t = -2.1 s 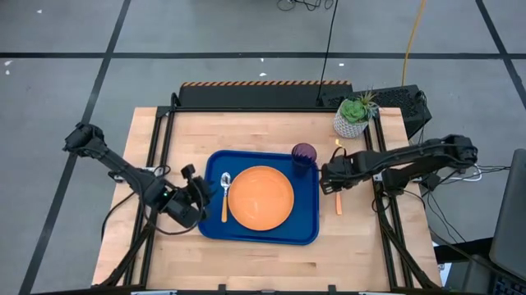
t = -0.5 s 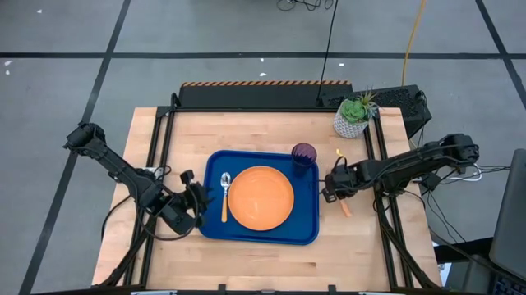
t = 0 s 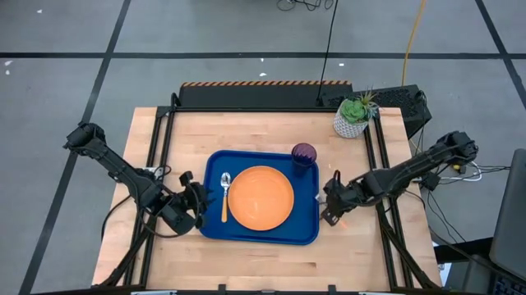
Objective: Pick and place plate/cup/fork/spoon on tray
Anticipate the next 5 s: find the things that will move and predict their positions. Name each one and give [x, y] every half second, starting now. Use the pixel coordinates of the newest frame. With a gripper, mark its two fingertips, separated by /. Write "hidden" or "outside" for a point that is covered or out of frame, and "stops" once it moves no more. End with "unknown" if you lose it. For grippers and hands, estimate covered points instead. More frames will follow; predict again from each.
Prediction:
fork with peach handle: [330, 209] [293, 209] [260, 208] [241, 201] [240, 188] [241, 173] [241, 171] [242, 170] [243, 171] [243, 174] [234, 182]
robot's left gripper: [214, 191]/[217, 199] [216, 184]/[219, 192] [227, 186]/[229, 194] [235, 194]/[236, 202] [242, 202]/[242, 211] [239, 180]/[244, 187] [245, 174]/[250, 181] [245, 166]/[250, 172] [246, 168]/[248, 171] [245, 170]/[247, 172] [231, 185]/[232, 188]
robot's right gripper: [329, 211]/[330, 210] [289, 217]/[289, 216] [258, 211]/[258, 210] [242, 202]/[242, 201] [241, 193]/[240, 192] [244, 171]/[244, 170] [243, 172]/[243, 171] [243, 172]/[243, 171] [243, 175]/[244, 171] [243, 177]/[244, 172] [246, 179]/[249, 167]

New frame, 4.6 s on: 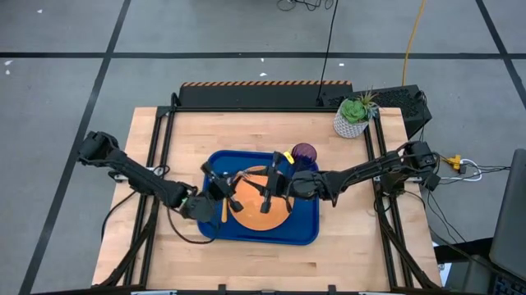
fork with peach handle: [242, 175] [231, 184] [218, 187] [211, 184] [210, 183] [210, 183] [209, 186] [208, 190] [210, 194] stops
robot's left gripper: [242, 170]/[244, 172] [229, 193]/[230, 195] [223, 203]/[223, 205] [213, 203]/[213, 203] [214, 201]/[214, 201] [213, 204]/[213, 204] [210, 206]/[211, 206] [205, 209]/[207, 209] [205, 212]/[206, 211] [206, 212]/[208, 210] [208, 208]/[209, 207]
robot's right gripper: [243, 178]/[245, 172] [246, 178]/[250, 166] [250, 182]/[253, 169] [251, 177]/[254, 165] [251, 175]/[254, 163] [251, 175]/[254, 163] [252, 176]/[255, 164] [252, 177]/[255, 165] [252, 177]/[255, 165] [252, 180]/[255, 168] [253, 182]/[255, 170]

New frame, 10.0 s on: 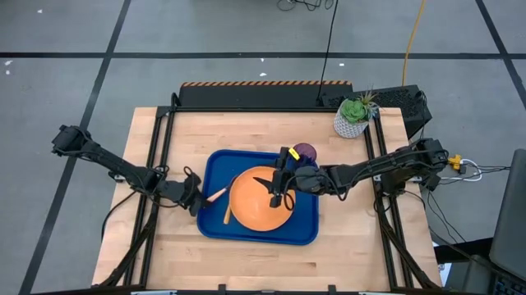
fork with peach handle: [219, 192] [223, 192] [229, 192] stops
robot's left gripper: [212, 201]/[214, 205] [211, 199]/[212, 205] [212, 194]/[213, 200] [211, 190]/[214, 200] [217, 167]/[220, 180] [212, 160]/[217, 170] [212, 158]/[217, 168] [217, 162]/[220, 172] [221, 179]/[221, 190] [223, 177]/[226, 186] [218, 184]/[223, 193]
robot's right gripper: [253, 176]/[256, 164] [253, 169]/[256, 157] [253, 168]/[256, 157] [254, 169]/[257, 158] [258, 168]/[260, 157] [250, 162]/[250, 151] [245, 162]/[246, 152] [242, 163]/[242, 153] [246, 159]/[247, 149] [255, 156]/[257, 146] [264, 157]/[266, 147]

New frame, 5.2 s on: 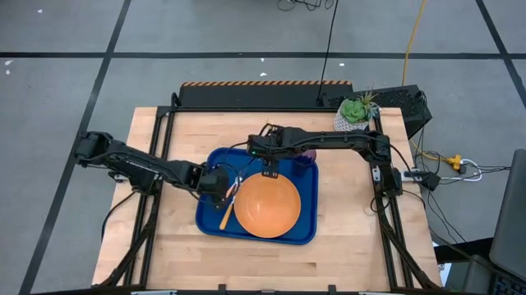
fork with peach handle: [230, 190] [230, 190] [230, 189] [230, 189] [229, 187] [225, 183] [224, 183] [224, 183] [223, 182] [218, 181] [215, 184]
robot's left gripper: [222, 184]/[226, 193] [219, 188]/[224, 196] [222, 190]/[228, 198] [222, 190]/[228, 198] [221, 190]/[227, 198] [213, 187]/[220, 194] [216, 187]/[220, 191] [216, 189]/[219, 191] [216, 189]/[218, 191] [211, 188]/[214, 190] [210, 191]/[214, 193]
robot's right gripper: [268, 158]/[270, 148] [272, 159]/[274, 149] [274, 159]/[276, 149] [274, 159]/[276, 149] [273, 159]/[275, 149] [273, 159]/[275, 149] [272, 159]/[274, 149] [279, 163]/[281, 153] [269, 153]/[271, 143] [259, 139]/[263, 128] [258, 138]/[261, 128]

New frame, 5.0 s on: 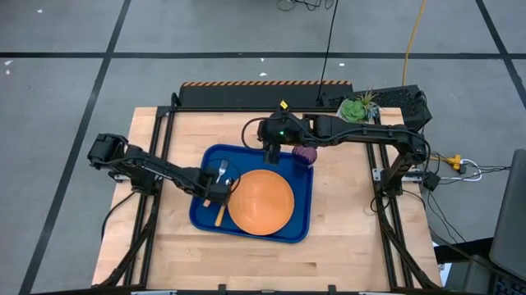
robot's left gripper: [210, 191]/[214, 193] [210, 193]/[213, 194] [211, 186]/[214, 188] [212, 176]/[217, 178] [209, 167]/[220, 172] [215, 167]/[223, 171] [216, 171]/[220, 173] [217, 170]/[221, 172] [216, 171]/[217, 171] [213, 171]/[213, 171] [213, 176]/[215, 177]

